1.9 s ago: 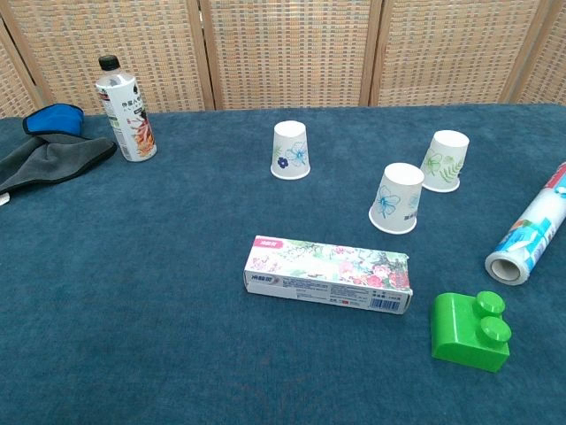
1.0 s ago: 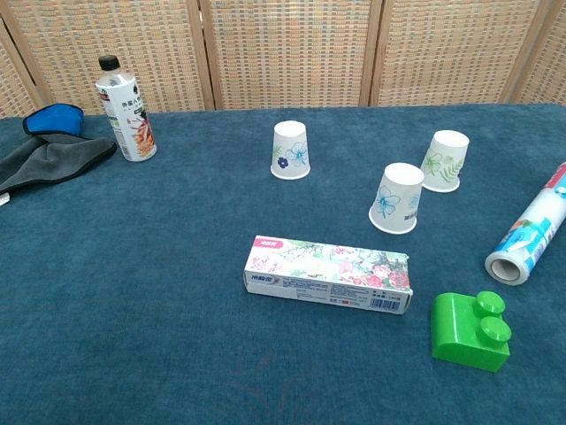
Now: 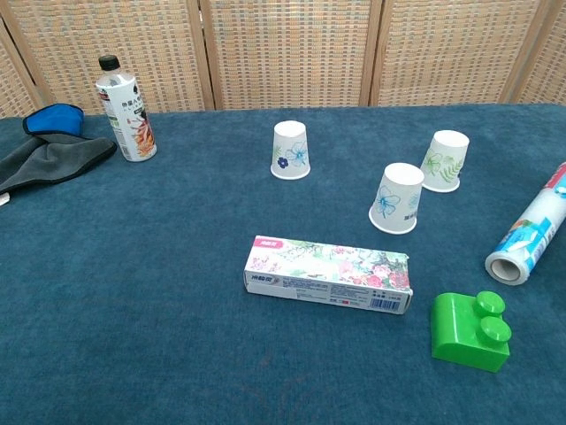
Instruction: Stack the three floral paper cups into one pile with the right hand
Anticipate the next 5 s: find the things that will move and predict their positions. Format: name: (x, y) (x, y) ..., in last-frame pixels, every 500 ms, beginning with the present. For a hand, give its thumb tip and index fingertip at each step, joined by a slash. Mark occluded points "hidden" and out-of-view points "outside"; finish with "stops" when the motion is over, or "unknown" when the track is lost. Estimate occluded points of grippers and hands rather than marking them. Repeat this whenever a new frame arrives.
paper cup with light blue flowers: (396, 198) (396, 198) (396, 198) (396, 198) (396, 198) (396, 199) (396, 192) (405, 153) (429, 107) (447, 108) (456, 117)
white robot hand with black fingers: outside outside (419, 191)/(385, 136) (389, 194)/(355, 143) (400, 197)/(368, 148) (408, 204)/(383, 163) (408, 200)/(388, 165) (417, 161)/(399, 128) (440, 116)/(424, 81) (457, 116)/(443, 83) (465, 126)/(450, 94)

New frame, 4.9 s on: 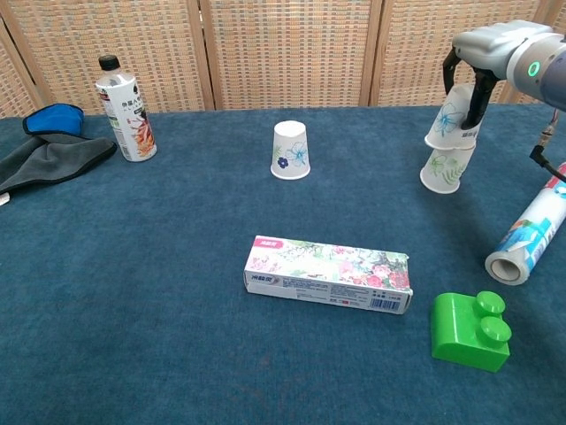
paper cup with light blue flowers: (455, 118) (460, 114) (456, 116) (451, 133) (446, 155) stops
white robot hand with black fingers: (464, 127)/(449, 95) (468, 123)/(453, 89) (464, 126)/(448, 92) (463, 130)/(446, 93) (449, 129)/(430, 86) (392, 124)/(369, 77) (334, 127)/(313, 81) (320, 137)/(301, 96) (305, 150)/(285, 108) (301, 155)/(282, 116) (299, 157)/(282, 123)

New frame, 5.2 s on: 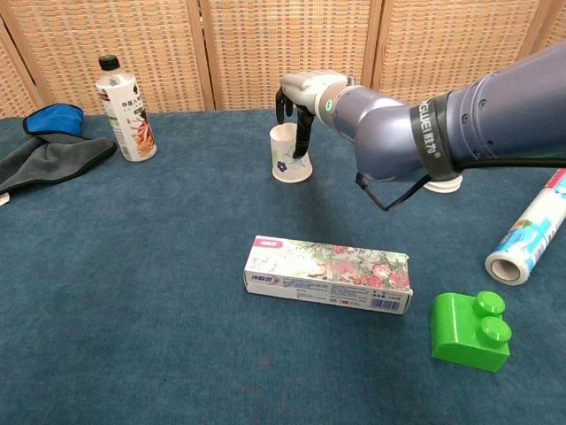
paper cup with navy and light blue flowers: (290, 153) (291, 148) (308, 122) (347, 94) (392, 83) (446, 85) (457, 99) (455, 116) (448, 149) stops
white robot hand with black fingers: (296, 157)/(280, 124) (292, 148)/(279, 118) (309, 122)/(298, 91) (348, 92)/(338, 60) (396, 79)/(387, 45) (454, 78)/(448, 44) (462, 93)/(458, 60) (460, 110)/(456, 79) (474, 126)/(459, 74) (485, 126)/(463, 54) outside

